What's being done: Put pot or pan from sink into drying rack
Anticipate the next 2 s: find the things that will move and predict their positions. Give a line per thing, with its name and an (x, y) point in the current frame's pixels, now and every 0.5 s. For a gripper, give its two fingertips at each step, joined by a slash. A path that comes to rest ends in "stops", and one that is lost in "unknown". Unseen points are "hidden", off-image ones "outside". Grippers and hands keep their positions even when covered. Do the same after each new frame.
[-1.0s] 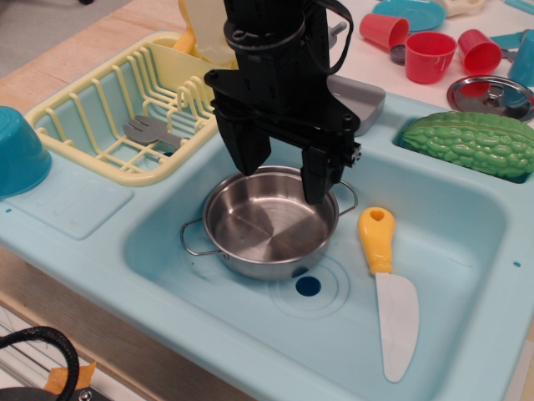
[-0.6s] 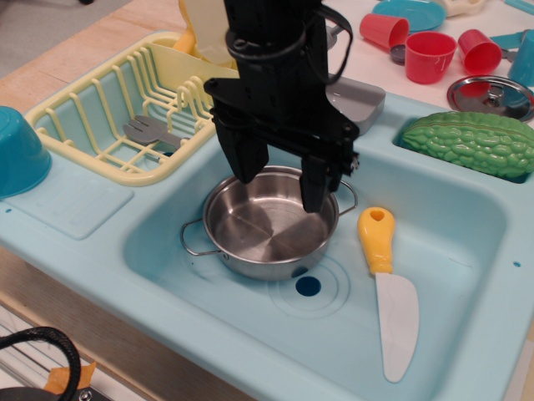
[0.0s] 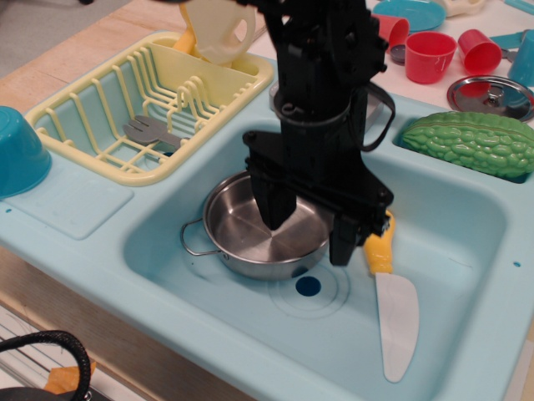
silver two-handled pot: (270, 223) (270, 223) (268, 224) (268, 205) (269, 187)
black robot gripper: (275, 228)/(340, 264) (270, 256)/(328, 289) (287, 268)/(314, 287) (301, 251)/(323, 267) (315, 234)/(333, 247)

